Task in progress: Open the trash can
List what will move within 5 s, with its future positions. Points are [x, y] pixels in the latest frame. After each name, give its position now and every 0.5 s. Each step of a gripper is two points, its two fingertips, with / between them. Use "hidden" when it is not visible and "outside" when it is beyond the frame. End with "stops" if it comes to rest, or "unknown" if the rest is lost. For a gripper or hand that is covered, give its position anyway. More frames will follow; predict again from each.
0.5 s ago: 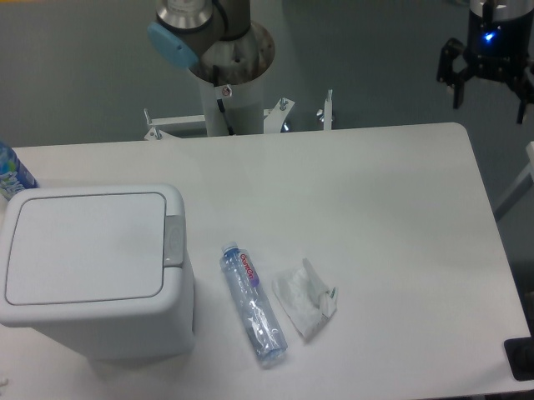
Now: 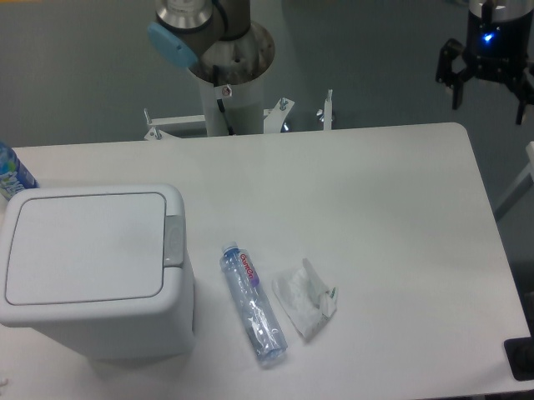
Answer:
gripper: [521, 119]/[460, 106] [505, 132]/[440, 126] [444, 172]/[378, 174] [366, 201]/[303, 202] [299, 228]/[235, 223] [264, 245]/[201, 240] [248, 249]/[186, 244] [243, 249]/[181, 244] [238, 253]/[175, 247] stops

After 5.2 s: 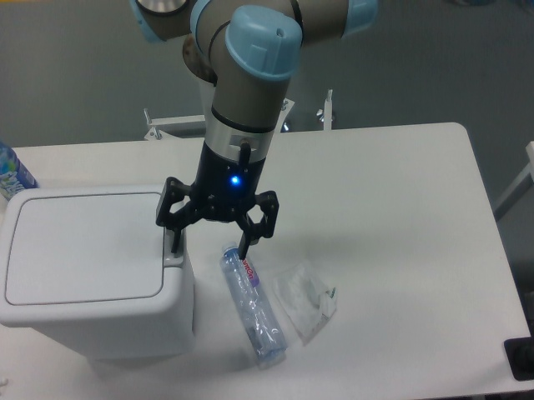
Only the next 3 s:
white trash can lid: [85, 248] [85, 248] [85, 248] [85, 248] [85, 248] [17, 220] [10, 230]
gripper: [239, 255]/[177, 248] [240, 255]/[177, 249] [240, 255]/[178, 248] [240, 255]/[178, 249] [241, 255]/[179, 250] [243, 255]/[181, 250] [260, 250]/[198, 245]

